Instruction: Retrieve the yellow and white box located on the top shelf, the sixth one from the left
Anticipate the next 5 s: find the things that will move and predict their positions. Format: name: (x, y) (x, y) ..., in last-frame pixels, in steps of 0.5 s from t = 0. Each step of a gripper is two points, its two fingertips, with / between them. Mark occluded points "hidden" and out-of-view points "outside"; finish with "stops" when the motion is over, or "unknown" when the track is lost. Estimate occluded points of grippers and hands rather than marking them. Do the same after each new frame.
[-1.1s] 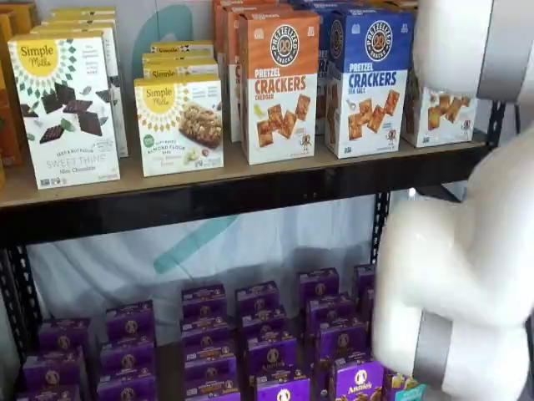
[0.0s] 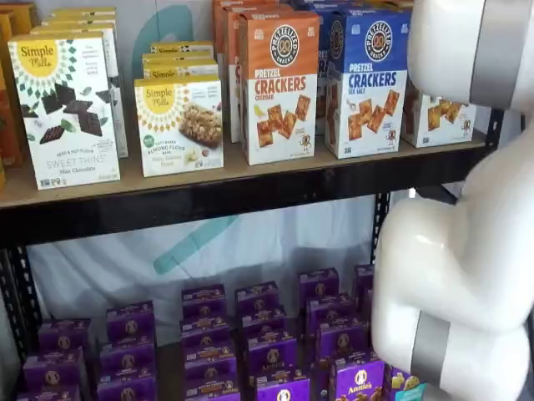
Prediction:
robot gripper: (436, 35)/(502, 33) (427, 37)/(494, 35) (432, 31)/(497, 29) (436, 26)/(500, 24) (437, 21)/(497, 20) (437, 17)/(495, 15) (437, 16)/(495, 14) stops

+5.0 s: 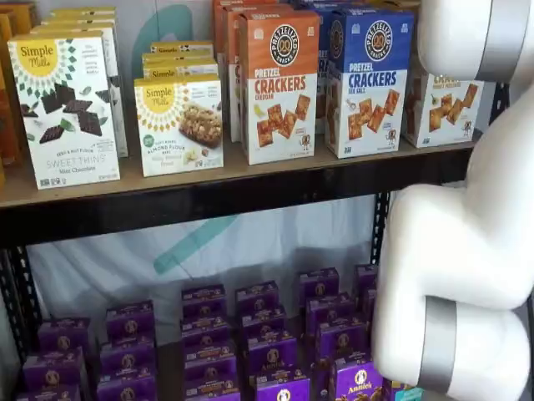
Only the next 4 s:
yellow and white pretzel crackers box: (447, 76) (448, 76) (448, 76) (448, 73) (454, 71) (465, 81) (472, 99) (455, 115) (445, 124)
robot gripper: (437, 13)/(493, 11) (437, 13)/(493, 11) (437, 13)/(493, 11) (437, 10)/(493, 8) (444, 6)/(502, 5) (454, 9)/(517, 8) (458, 17)/(526, 15) (438, 24)/(512, 23) (426, 28)/(503, 28)

